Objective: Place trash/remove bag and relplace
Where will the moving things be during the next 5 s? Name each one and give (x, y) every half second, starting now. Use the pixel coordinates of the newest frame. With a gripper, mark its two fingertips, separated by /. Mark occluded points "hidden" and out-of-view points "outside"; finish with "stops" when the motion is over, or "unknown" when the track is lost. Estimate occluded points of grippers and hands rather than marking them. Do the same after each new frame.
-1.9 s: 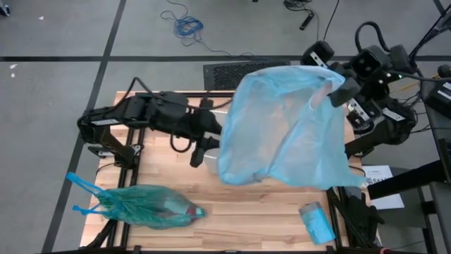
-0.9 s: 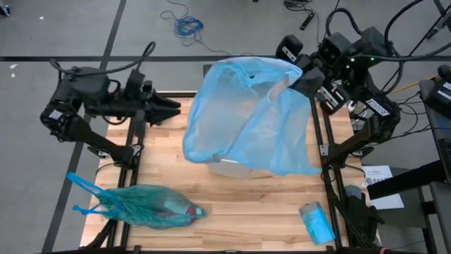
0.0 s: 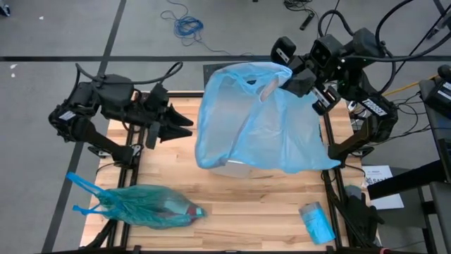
light blue plastic bag: (259, 120) (261, 123) (256, 123) (228, 116) (218, 127) (229, 138) (237, 140) (236, 140) (234, 140) (227, 138) (226, 139)
white plastic bin: (228, 143) (228, 143) (228, 143) (228, 143) (228, 143) (228, 143) (228, 143) (228, 143) (228, 143) (228, 143) (220, 160)
robot's left gripper: (193, 124)/(192, 133) (208, 133)/(209, 143) (201, 128)/(201, 128) (181, 102)/(181, 102) (183, 124)/(183, 124) (203, 143)/(203, 143) (211, 153)/(211, 153) (208, 150)/(208, 150) (206, 148)/(206, 148) (198, 144)/(198, 144) (198, 138)/(198, 138)
robot's right gripper: (275, 79)/(275, 79) (274, 78)/(274, 78) (274, 77)/(274, 77) (264, 77)/(264, 77) (234, 114)/(234, 114) (231, 140)/(231, 140) (226, 155)/(226, 155) (228, 142)/(228, 142) (233, 136)/(234, 128) (240, 127)/(241, 127) (232, 138)/(232, 138)

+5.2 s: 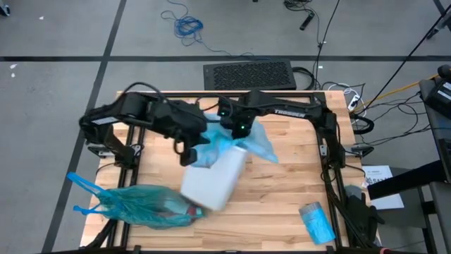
light blue plastic bag: (229, 140) (218, 145) (205, 139) (188, 115) (177, 99) (177, 101) stops
white plastic bin: (215, 172) (209, 187) (206, 195) (206, 195) (206, 195) (205, 195) (205, 195) (210, 181) (215, 164) (221, 144) (230, 117)
filled green trash bag: (147, 206) (145, 212) stops
robot's left gripper: (208, 141)/(208, 141) (205, 137)/(205, 137) (196, 132)/(196, 132) (169, 103)/(169, 103) (159, 84)/(159, 84) (166, 87)/(166, 87) (166, 88)/(166, 88) (164, 88)/(164, 88) (166, 91)/(166, 91) stops
robot's right gripper: (235, 144)/(235, 144) (225, 155)/(225, 155) (235, 127)/(236, 123) (244, 145)/(244, 141) (242, 164)/(241, 162) (239, 171)/(237, 169) (230, 177)/(229, 176) (221, 160)/(221, 160) (235, 141)/(235, 141) (242, 134)/(242, 134) (252, 125)/(252, 125)

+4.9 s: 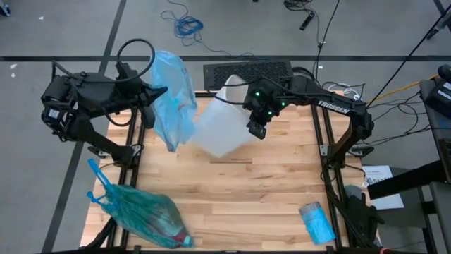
light blue plastic bag: (173, 99) (177, 104) (174, 109) (172, 115) (174, 117) (176, 116) (177, 116) (176, 118) (174, 119) (170, 119) (163, 116)
white plastic bin: (227, 117) (238, 115) (237, 119) (227, 116) (233, 115) (240, 124) (240, 124) (235, 124) stops
robot's left gripper: (168, 88)/(168, 88) (168, 88)/(168, 88) (165, 93)/(165, 93) (166, 98)/(166, 98) (165, 99)/(165, 99) (166, 101)/(166, 101) (165, 101)/(165, 101) (166, 103)/(166, 103) (165, 107)/(165, 107) (158, 104)/(158, 104) (153, 102)/(153, 102)
robot's right gripper: (248, 126)/(248, 126) (257, 129)/(257, 129) (251, 126)/(251, 126) (241, 136)/(241, 136) (247, 124)/(247, 124) (246, 132)/(246, 132) (246, 132)/(246, 132) (238, 135)/(239, 134) (233, 138)/(233, 133) (230, 140)/(231, 133) (228, 127)/(229, 121)

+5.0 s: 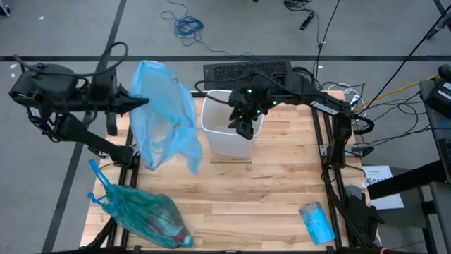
light blue plastic bag: (163, 116) (157, 111) (158, 107) (159, 103) (171, 99) (194, 89) (224, 79) (226, 82) (228, 84) (225, 86) (224, 89)
robot's left gripper: (153, 101)/(153, 101) (148, 92)/(148, 92) (133, 79)/(133, 79) (134, 74)/(134, 74) (149, 67)/(149, 67) (192, 59)/(192, 59) (208, 45)/(208, 45) (227, 61)/(227, 61) (212, 56)/(212, 56) (198, 57)/(198, 57) (197, 61)/(197, 61)
robot's right gripper: (229, 127)/(230, 120) (233, 118)/(235, 111) (236, 111)/(238, 105) (237, 106)/(239, 100) (242, 98)/(243, 92) (259, 81)/(261, 74) (264, 78)/(266, 72) (266, 75)/(268, 69) (267, 87)/(268, 83) (269, 91)/(269, 91) (267, 113)/(267, 113)

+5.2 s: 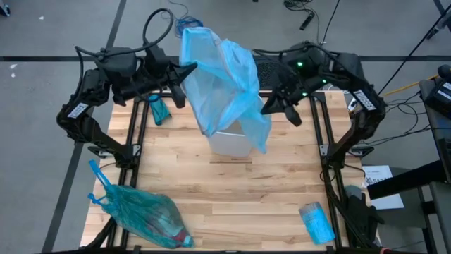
light blue plastic bag: (224, 90) (219, 95) (214, 100) (216, 109) (221, 115) (222, 116) (222, 117) (223, 118) (223, 118) (222, 118) (219, 118)
robot's left gripper: (197, 64)/(197, 64) (192, 71)/(192, 71) (195, 86)/(195, 86) (202, 99)/(202, 99) (212, 113)/(212, 113) (213, 116)/(213, 116) stops
robot's right gripper: (262, 113)/(262, 113) (247, 112)/(247, 112) (240, 113)/(240, 113) (238, 115)/(238, 115) (239, 117)/(239, 117) (240, 120)/(240, 120) (239, 109)/(239, 109) (240, 79)/(240, 79) (242, 80)/(242, 80) (237, 88)/(237, 88) (239, 106)/(239, 106)

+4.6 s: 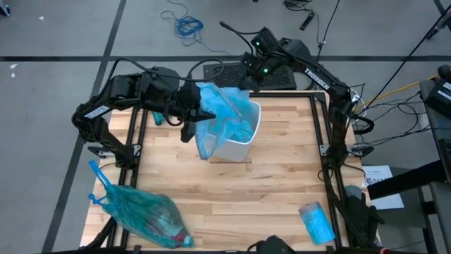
light blue plastic bag: (222, 118) (218, 118) (215, 120) (214, 121) (214, 121) (214, 121) (218, 118) (223, 115) (227, 113) (230, 115) (234, 116)
robot's left gripper: (215, 116)/(215, 116) (214, 117)/(214, 117) (211, 120)/(211, 120) (210, 121)/(210, 121) (211, 121)/(211, 121) (210, 121)/(210, 121) (210, 121)/(210, 121) (219, 111)/(219, 111) (231, 104)/(231, 104) (239, 102)/(239, 102) (238, 104)/(238, 104)
robot's right gripper: (236, 90)/(236, 90) (239, 108)/(239, 108) (235, 117)/(235, 117) (232, 119)/(232, 119) (231, 106)/(231, 106) (228, 103)/(228, 102) (236, 97)/(238, 92) (244, 85)/(247, 80) (244, 70)/(248, 64) (267, 75)/(271, 70) (271, 75)/(274, 70)

